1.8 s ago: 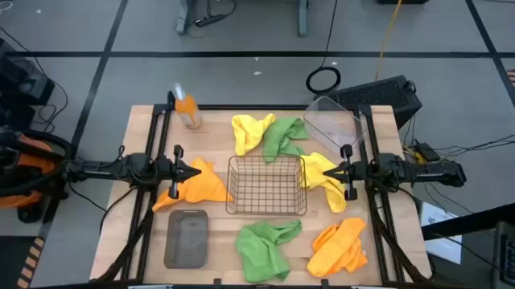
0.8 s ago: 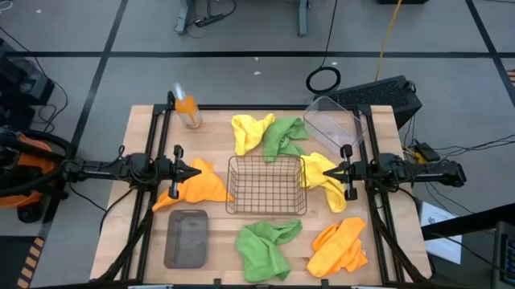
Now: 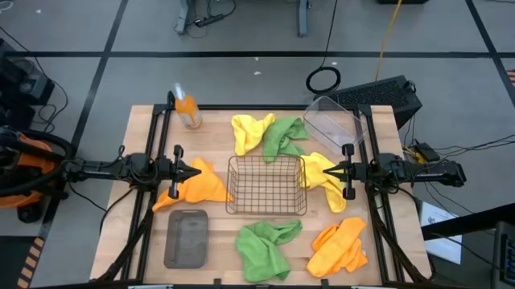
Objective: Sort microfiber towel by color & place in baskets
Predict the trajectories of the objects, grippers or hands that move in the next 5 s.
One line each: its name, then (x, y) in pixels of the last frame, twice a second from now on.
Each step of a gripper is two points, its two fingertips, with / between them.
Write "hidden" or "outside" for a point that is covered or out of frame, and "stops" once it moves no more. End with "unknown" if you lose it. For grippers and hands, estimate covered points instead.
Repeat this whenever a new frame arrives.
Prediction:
robot's right gripper: (323, 172)/(323, 172) (327, 162)/(327, 162) (347, 145)/(347, 145) (345, 138)/(345, 138) (328, 151)/(328, 151) (340, 171)/(340, 171) (338, 187)/(338, 187) (345, 223)/(345, 222) (343, 244)/(346, 232) (339, 242)/(342, 225) (337, 239)/(337, 238)

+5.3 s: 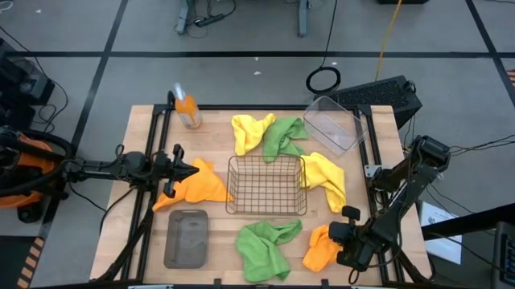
orange microfiber towel: (324, 247) (307, 234) (282, 210) (273, 204) (264, 199) (256, 193) (255, 196) (254, 197) (252, 183) (254, 175) (257, 173)
robot's left gripper: (199, 170)/(199, 171) (194, 168)/(192, 176) (202, 171)/(198, 185) (231, 204)/(226, 224) (254, 185)/(257, 209) (256, 181)/(260, 204) (259, 197)/(259, 201) (257, 198)/(257, 200) (251, 185)/(251, 187) (257, 175)/(258, 177) (256, 173)/(257, 177)
robot's right gripper: (335, 237)/(335, 236) (317, 229)/(317, 228) (289, 206)/(290, 205) (264, 190)/(265, 189) (262, 188)/(262, 187) (258, 199)/(258, 198) (256, 201)/(257, 196) (269, 208)/(273, 194) (278, 214)/(281, 201) stops

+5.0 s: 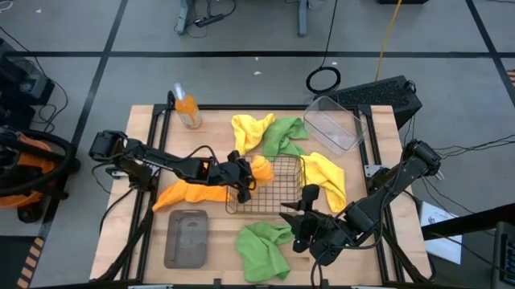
orange microfiber towel: (257, 173) (257, 176) (258, 184) stops
orange microfiber towel: (195, 186) (195, 186) (195, 186) (195, 186) (195, 186) (195, 186) (195, 186) (196, 185) (203, 175) (211, 164) (212, 155)
robot's left gripper: (256, 173)/(257, 177) (253, 174)/(256, 186) (252, 174)/(256, 191) (251, 171)/(255, 189) (212, 159)/(221, 175) (194, 166)/(204, 180) (185, 168)/(198, 180) (185, 175)/(195, 185) (193, 173)/(194, 174) (206, 166)/(207, 166) (206, 155)/(206, 156)
robot's right gripper: (280, 212)/(281, 204) (280, 212)/(281, 204) (280, 212)/(281, 204) (281, 212)/(282, 203) (281, 215)/(283, 206) (278, 210)/(279, 202) (277, 209)/(279, 201) (277, 209)/(279, 201) (277, 209)/(279, 201) (268, 205)/(271, 197) (237, 204)/(242, 191)

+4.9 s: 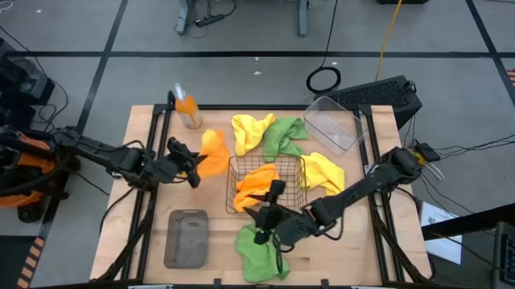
orange microfiber towel: (212, 154) (215, 162) (222, 171) (223, 178) (224, 182) (221, 182) (236, 181) (259, 174) (276, 170) (285, 173) (284, 181)
robot's left gripper: (206, 155)/(207, 155) (212, 166)/(213, 167) (223, 179)/(223, 181) (222, 190)/(222, 192) (227, 194)/(227, 197) (227, 195)/(227, 199) (219, 190)/(220, 204) (215, 190)/(215, 204) stops
robot's right gripper: (243, 206)/(247, 194) (217, 196)/(225, 177) (213, 187)/(223, 170) (215, 196)/(228, 173) (210, 203)/(217, 179) (215, 195)/(216, 192) (234, 190)/(234, 188) (274, 176)/(274, 174) (287, 178)/(288, 176) (286, 186)/(287, 185) (288, 195)/(290, 190)

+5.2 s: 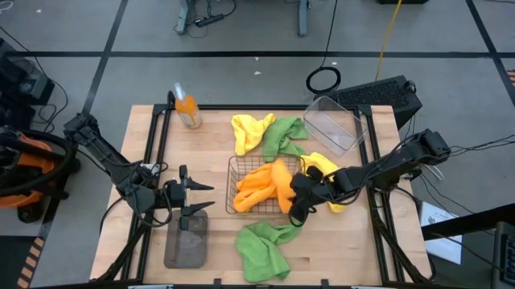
green microfiber towel: (265, 250) (265, 250) (265, 250) (265, 250) (265, 250) (265, 250) (264, 250) (262, 251) (260, 251) (258, 251) (257, 240)
robot's left gripper: (214, 189)/(215, 203) (214, 189)/(215, 203) (214, 189)/(215, 203) (215, 190)/(215, 203) (218, 193)/(218, 206) (218, 193)/(219, 207) (222, 197)/(222, 211) (225, 209)/(223, 223) (228, 210)/(226, 223) stops
robot's right gripper: (289, 199)/(293, 189) (288, 197)/(291, 185) (287, 189)/(288, 188) (285, 195)/(286, 191) (296, 225)/(297, 216) (278, 258)/(278, 238) (272, 253)/(276, 232) (264, 255)/(269, 235) (264, 248)/(269, 236) (266, 246)/(267, 244) (265, 233)/(265, 233)

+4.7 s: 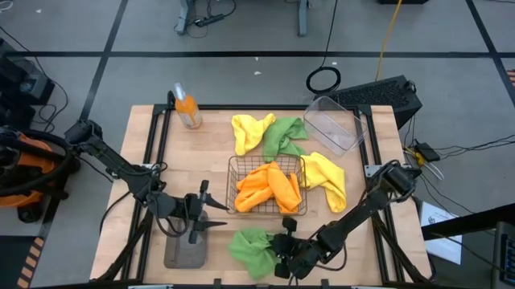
green microfiber towel: (257, 251) (257, 232) (257, 213) (255, 206) (256, 209) (257, 212) (255, 216) (243, 222) (220, 226) (197, 230) (192, 230)
robot's left gripper: (229, 210)/(227, 224) (229, 215)/(225, 229) (231, 227)/(228, 243) (245, 215)/(248, 239) (250, 207)/(255, 230) (257, 207)/(260, 227) (258, 223)/(258, 224) (242, 233)/(242, 236) (207, 242)/(206, 244) (197, 231)/(196, 233) (195, 221)/(195, 230)
robot's right gripper: (265, 245)/(265, 244) (270, 215)/(270, 215) (269, 201)/(270, 200) (266, 205)/(267, 204) (262, 216)/(262, 215) (251, 222)/(251, 220) (254, 229)/(254, 224) (273, 239)/(275, 222) (285, 252)/(286, 236) stops

